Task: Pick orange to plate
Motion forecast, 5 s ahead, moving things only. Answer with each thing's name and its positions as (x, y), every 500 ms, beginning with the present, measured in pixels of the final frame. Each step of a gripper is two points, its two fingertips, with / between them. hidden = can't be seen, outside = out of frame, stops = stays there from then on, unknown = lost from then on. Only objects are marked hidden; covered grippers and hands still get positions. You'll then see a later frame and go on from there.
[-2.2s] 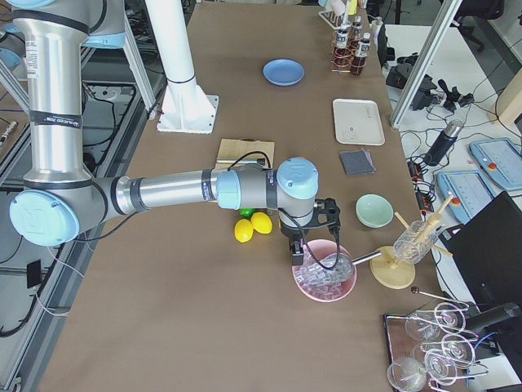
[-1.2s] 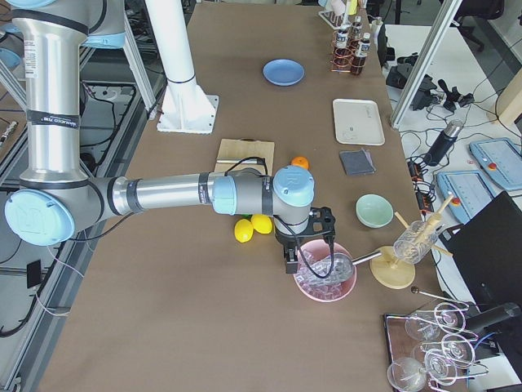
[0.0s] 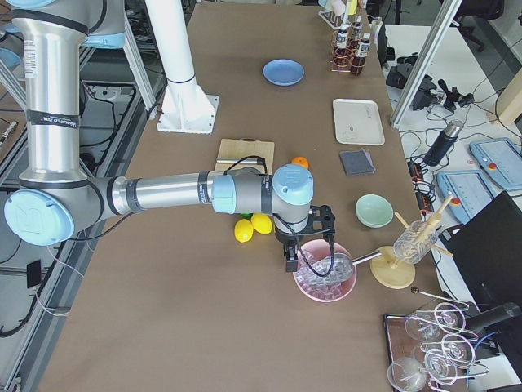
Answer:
robot's left gripper: outside outside outside outside outside outside outside outside outside outside (296, 2)/(295, 8)
robot's right gripper: (287, 238)/(290, 267) (287, 237)/(290, 266) (287, 236)/(290, 265) (287, 236)/(290, 265) (288, 234)/(291, 263) (288, 233)/(291, 261) (288, 231)/(292, 260) stops

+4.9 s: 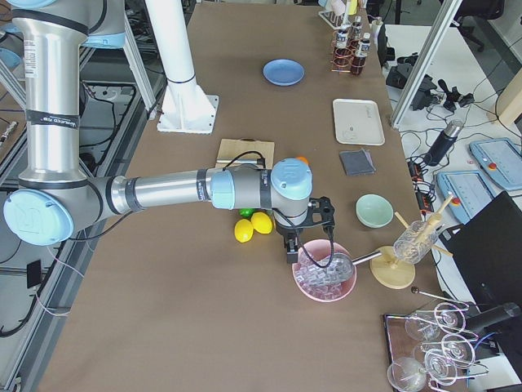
blue plate: (284, 72) (284, 72) (284, 72) (284, 72) (284, 73) (284, 73) (288, 77) (293, 82) (297, 87) (295, 99) (293, 111)
robot's left gripper: outside/(295, 4) (295, 18)/(295, 23) (295, 37)/(296, 42) (289, 53)/(290, 58) (286, 60)/(286, 65) (285, 64)/(285, 67) (286, 64)/(286, 64) (289, 60)/(289, 60) (291, 78)/(291, 78) (284, 95)/(285, 95) (285, 100)/(286, 101)
robot's right gripper: (287, 229)/(291, 257) (294, 219)/(297, 247) (304, 205)/(307, 232) (309, 197)/(311, 222) (308, 195)/(310, 220) (310, 195)/(311, 220) (312, 196)/(313, 220) (310, 189)/(311, 211) (308, 179)/(308, 200) (309, 166)/(308, 186) (307, 155)/(305, 174)

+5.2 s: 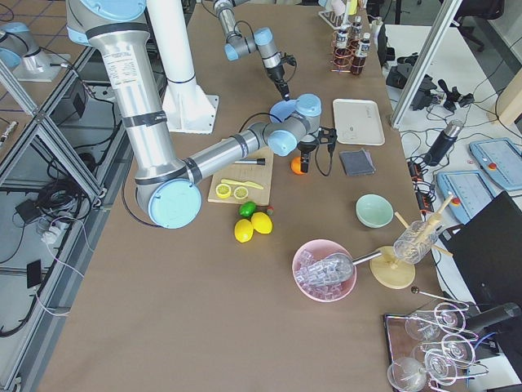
orange: (299, 165) (299, 165) (300, 164) (300, 162) (300, 156) (297, 132) (294, 109) stops
robot's left gripper: (284, 99)/(286, 101) (283, 84)/(286, 89) (288, 79)/(291, 84) (289, 79)/(291, 84) (291, 76)/(294, 82) (301, 61)/(298, 70) (304, 49)/(301, 59) (304, 47)/(302, 57) (304, 44)/(301, 54) (301, 36)/(299, 46) (299, 9)/(297, 18)
robot's right gripper: (306, 153)/(304, 171) (301, 150)/(299, 167) (298, 154)/(296, 170) (300, 155)/(299, 171) (302, 152)/(302, 165) (299, 120)/(298, 132) (294, 105)/(293, 116) (293, 111)/(294, 121) (292, 103)/(292, 116) (295, 87)/(295, 101) (306, 111)/(310, 126)

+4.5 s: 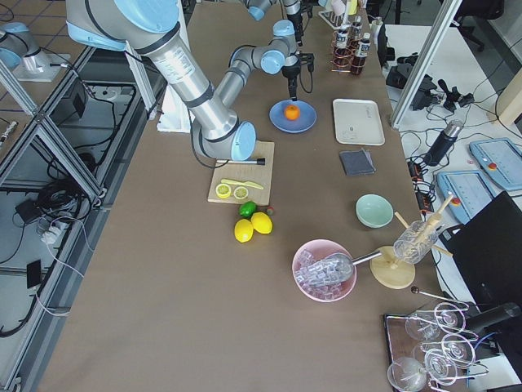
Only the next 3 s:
robot's left gripper: (301, 37)/(300, 47) (300, 10)/(297, 19) outside outside stops
robot's right gripper: (295, 88)/(295, 101) (305, 109)/(309, 123) (314, 172)/(321, 193) (294, 233)/(296, 260) (289, 254)/(288, 283) (291, 253)/(290, 283) (293, 252)/(293, 281)

